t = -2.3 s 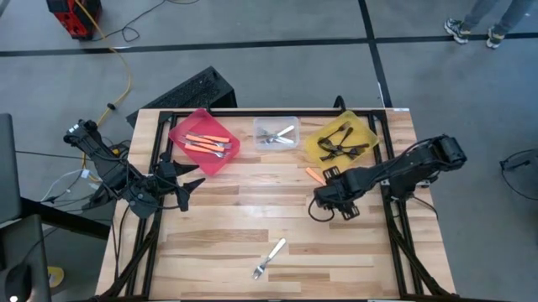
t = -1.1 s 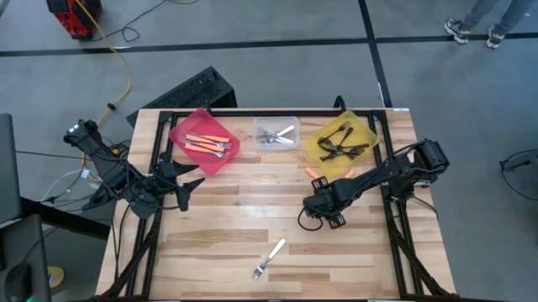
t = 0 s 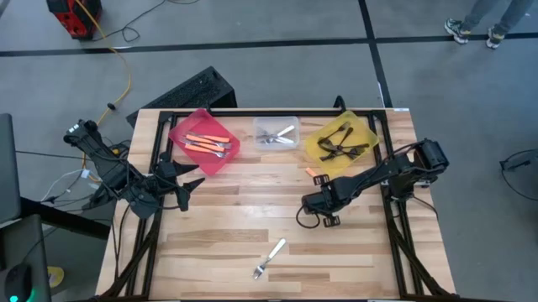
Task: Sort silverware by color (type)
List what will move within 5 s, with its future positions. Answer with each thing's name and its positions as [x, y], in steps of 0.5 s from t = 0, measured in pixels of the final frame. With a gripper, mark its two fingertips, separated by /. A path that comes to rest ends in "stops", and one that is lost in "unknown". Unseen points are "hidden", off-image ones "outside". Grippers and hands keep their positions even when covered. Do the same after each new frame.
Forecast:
orange-handled fork: hidden hidden hidden [286, 212] [256, 216] [241, 195] [227, 173] [213, 151] [210, 146] stops
robot's right gripper: [321, 203]/[321, 202] [315, 205]/[315, 205] [298, 214]/[298, 214] [271, 222]/[271, 222] [258, 229]/[258, 229] [250, 201]/[250, 201] [230, 175]/[230, 174] [213, 155]/[213, 155] [203, 146]/[203, 145] [206, 141]/[206, 141] [207, 135]/[207, 134]

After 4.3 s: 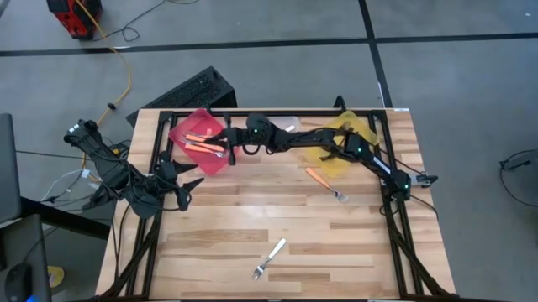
robot's left gripper: [198, 166]/[203, 177] [197, 164]/[203, 176] [197, 165]/[203, 176] [197, 164]/[203, 175] [197, 164]/[203, 175] [197, 164]/[203, 175] [197, 165]/[203, 177] [198, 166]/[203, 177] [199, 166]/[204, 177] [200, 163]/[206, 174] [200, 155]/[205, 165]
robot's right gripper: [205, 141]/[205, 140] [206, 140]/[206, 140] [208, 136]/[208, 135] [208, 136]/[208, 135] [208, 138]/[208, 133] [208, 137]/[208, 128] [210, 127]/[209, 118] [251, 117]/[248, 104] [350, 126]/[348, 112] [379, 142]/[377, 129] [341, 160]/[338, 148]

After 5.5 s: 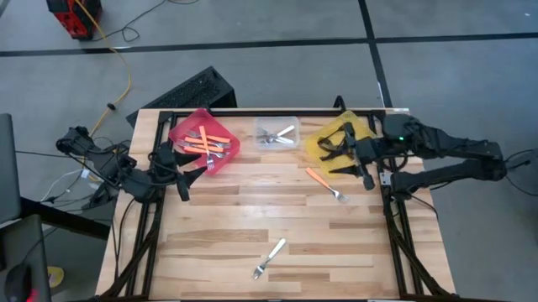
robot's right gripper: [329, 171]/[325, 159] [368, 168]/[363, 156] [355, 182]/[350, 171] [335, 209]/[329, 200] [332, 219]/[332, 210] [334, 205]/[338, 197] [334, 197]/[338, 189] [331, 196]/[336, 189] [327, 193]/[331, 185] stops

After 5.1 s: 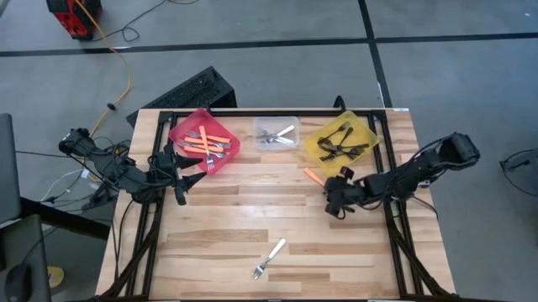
orange-handled fork: [324, 185] [323, 185] [321, 188] [315, 190] [305, 186] [300, 183] [297, 180] [289, 176] [260, 176] [231, 167] [215, 154]
robot's right gripper: [323, 193]/[327, 184] [321, 194]/[325, 186] [320, 195]/[322, 190] [315, 195]/[315, 193] [304, 189]/[305, 187] [299, 184]/[299, 182] [297, 184]/[297, 182] [290, 178]/[290, 176] [262, 181]/[262, 178] [234, 172]/[234, 170] [217, 159]/[217, 157]

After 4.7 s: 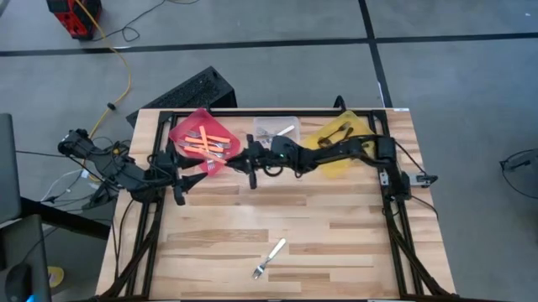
orange-handled fork: [221, 160] [211, 149] [204, 140] [203, 133] [205, 131] [206, 132] [207, 134] [209, 138] [210, 138] [209, 140] [208, 143]
robot's right gripper: [225, 165]/[225, 163] [212, 155]/[212, 153] [205, 141]/[205, 139] [205, 131]/[205, 129] [207, 133]/[207, 131] [208, 134]/[209, 133] [210, 137]/[210, 136] [211, 141]/[211, 139] stops

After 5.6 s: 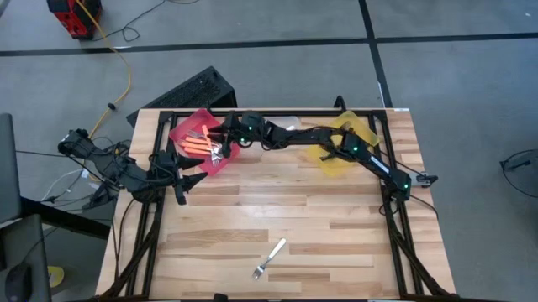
robot's right gripper: [207, 135]/[208, 130] [240, 124]/[240, 116] [324, 117]/[325, 107] [348, 179]/[344, 170] [310, 224]/[306, 216] [282, 236]/[278, 228] [276, 244]/[270, 233] [277, 247]/[270, 235] [278, 252]/[270, 242] [275, 254]/[268, 244] [274, 263]/[266, 253]

